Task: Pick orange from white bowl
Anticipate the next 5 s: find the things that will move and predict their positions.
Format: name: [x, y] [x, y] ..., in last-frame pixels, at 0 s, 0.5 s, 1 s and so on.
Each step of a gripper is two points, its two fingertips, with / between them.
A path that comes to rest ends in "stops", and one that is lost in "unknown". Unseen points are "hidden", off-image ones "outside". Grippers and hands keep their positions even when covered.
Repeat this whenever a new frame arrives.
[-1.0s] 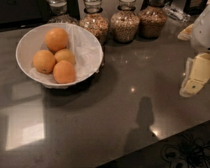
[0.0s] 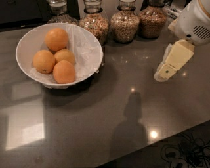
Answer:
robot gripper: [157, 79]/[169, 28] [151, 78]/[164, 27] [135, 72]/[151, 25] [112, 64]/[130, 20] [102, 61]/[122, 20] [85, 64]/[107, 25] [52, 72]/[77, 32] [52, 73]/[78, 34] [50, 76]/[78, 39] [47, 77]/[76, 44] [45, 75]/[74, 44]

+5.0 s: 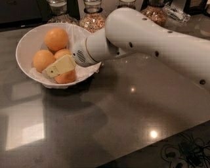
orange: [64, 72] [64, 72] [64, 72] [64, 72] [64, 72] [64, 72] [64, 73] [65, 72] [67, 69] [74, 61] [76, 54]
robot gripper: [45, 75]/[74, 44] [46, 76]/[74, 45] [50, 76]/[75, 47] [51, 75]/[75, 47] [48, 76]/[72, 49] [50, 78]/[72, 55] [52, 80]/[73, 61] [54, 79]/[73, 63] [56, 76]/[74, 60] [64, 69]/[81, 51] [68, 63]/[82, 43]

